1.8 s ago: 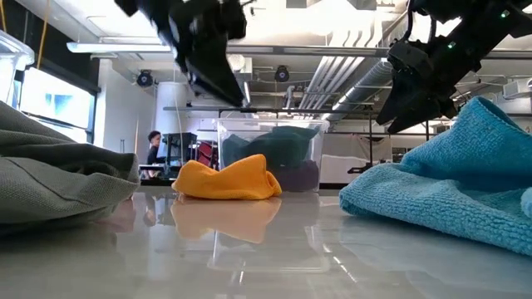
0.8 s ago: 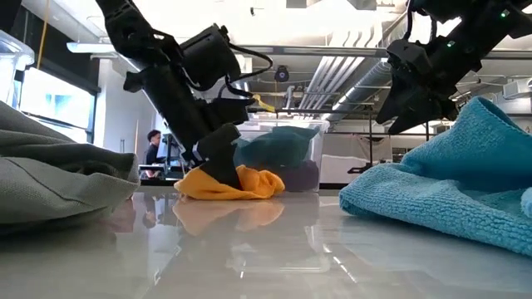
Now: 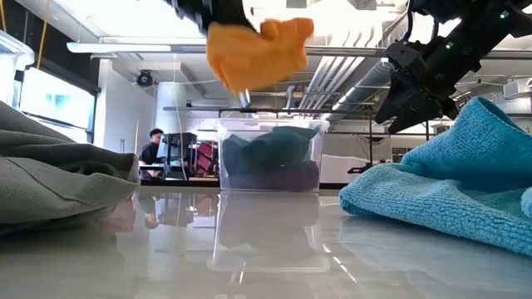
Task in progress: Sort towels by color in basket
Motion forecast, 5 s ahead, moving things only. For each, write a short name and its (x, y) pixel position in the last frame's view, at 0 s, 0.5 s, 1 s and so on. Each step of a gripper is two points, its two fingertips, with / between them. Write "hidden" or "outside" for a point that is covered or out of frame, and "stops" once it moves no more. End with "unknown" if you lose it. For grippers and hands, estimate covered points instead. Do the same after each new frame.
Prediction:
orange towel: (256, 53) (129, 14) (23, 13) hidden hidden hidden hidden hidden hidden hidden hidden
blue towel: (460, 183) (460, 183) (460, 183) (460, 183) (460, 183) (460, 183) (454, 179) (427, 160) (401, 141) (370, 119) (328, 87)
robot's left gripper: (267, 50)/(268, 49) outside outside outside (15, 16)/outside (168, 49)/(175, 39) (210, 66)/(214, 57) (196, 89)/(198, 80) (203, 83)/(201, 75) (265, 1)/outside outside
robot's right gripper: (377, 123)/(389, 132) (378, 128)/(389, 134) (378, 128)/(388, 133) (379, 129)/(388, 134) (382, 131)/(391, 139) (374, 110)/(385, 127) (402, 79)/(404, 107) (463, 160)/(456, 191) (452, 212)/(452, 212) (337, 50)/(338, 51) outside

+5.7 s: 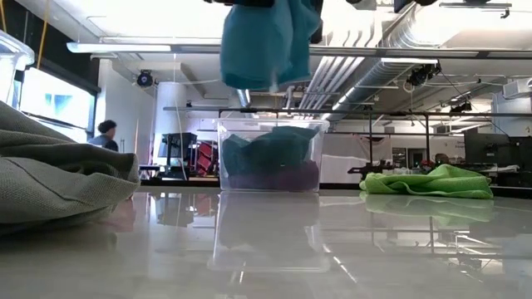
blue towel: (268, 42) (184, 28) (100, 15) (17, 2) hidden hidden hidden hidden hidden hidden hidden
magenta cloth: hidden hidden hidden hidden hidden hidden hidden hidden hidden (123, 176) (166, 137)
robot's left gripper: (273, 3)/(273, 2) (251, 16)/(251, 16) outside outside outside outside (92, 51)/(107, 39) (50, 119)/(65, 120) (45, 158)/(60, 160) (49, 180)/(53, 182) (153, 121)/(153, 121)
robot's right gripper: outside outside (290, 10)/(296, 28) (290, 4)/(295, 21) (290, 7)/(295, 23) (292, 11)/(297, 28) (292, 12)/(298, 29) (292, 10)/(298, 28) (293, 14)/(299, 31) (294, 15)/(300, 33) (329, 13)/(334, 30)

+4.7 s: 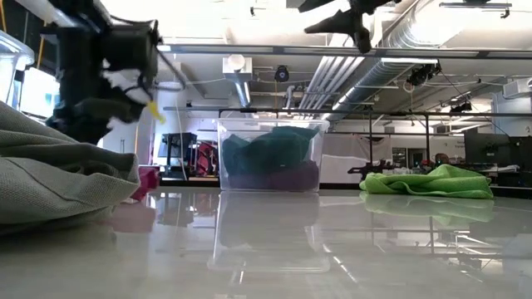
magenta cloth: (123, 176) (195, 112) (252, 72) (284, 70) (316, 67) (327, 77) (312, 79) (302, 74) (307, 73) (308, 64) (296, 48)
robot's left gripper: (83, 177)/(83, 177) (199, 62)/(199, 62) outside outside outside outside outside (304, 3)/outside (307, 4)/outside (292, 4)/(293, 3) outside
robot's right gripper: (300, 13)/(305, 31) (338, 19)/(343, 34) outside/(287, 11) outside outside (278, 14)/(278, 16) outside outside outside outside/(334, 4) (376, 28)/(380, 50)

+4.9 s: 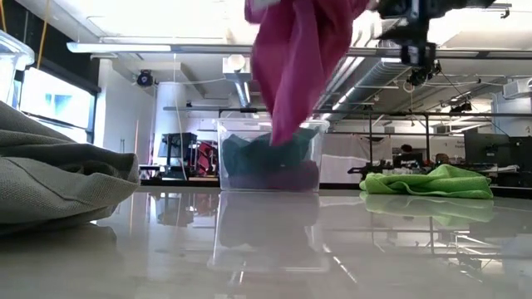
magenta cloth: (301, 50) (277, 40) (265, 108) (268, 115) (270, 120) (277, 130) (281, 139) stops
robot's left gripper: outside outside (267, 89)/(267, 89) (267, 100)/(274, 95) (265, 107)/(271, 100) (256, 106)/(261, 102) (241, 88)/(247, 85) (235, 84)/(241, 80) (239, 64)/(244, 60) (244, 51)/(248, 47) (263, 9)/(265, 2)
robot's right gripper: (372, 16)/(374, 41) (366, 48)/(374, 64) (342, 66)/(351, 81) (322, 43)/(328, 59) (299, 57)/(308, 69) (277, 110)/(286, 119) (280, 139)/(290, 144) (300, 82)/(309, 90) (389, 80)/(396, 88) (425, 181)/(439, 180) (434, 193)/(435, 193)

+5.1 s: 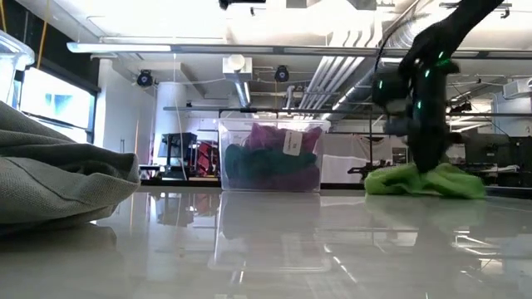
green towel: (426, 182) (370, 126) (333, 68) (327, 44) (325, 28) (324, 18) hidden hidden hidden hidden hidden
robot's left gripper: (266, 1)/outside outside outside outside outside outside outside outside outside outside outside
robot's right gripper: (426, 179)/(427, 179) (371, 97)/(372, 98) (340, 7)/(340, 8) outside outside outside outside outside outside outside outside

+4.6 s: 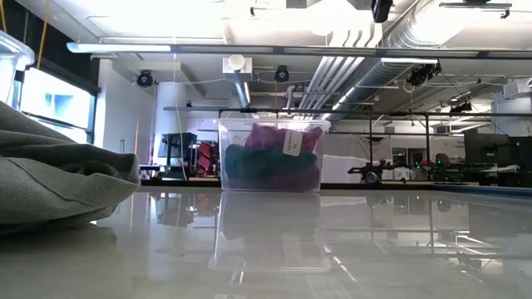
grey cloth: (53, 174) (53, 174) (53, 174) (53, 174) (54, 192) (112, 173) (185, 122) (243, 71) (289, 35) (281, 52) (268, 109)
robot's left gripper: outside outside outside (130, 16)/outside (95, 198)/(34, 177) (143, 198)/(142, 199) outside outside (315, 12)/(319, 7) (276, 14)/(281, 6) (233, 39)/(239, 37)
robot's right gripper: outside outside outside outside/(352, 15) outside/(376, 22) outside/(390, 9) (364, 2)/(364, 27) outside (309, 14)/(308, 29) (304, 38)/(304, 38) (284, 103)/(285, 103)

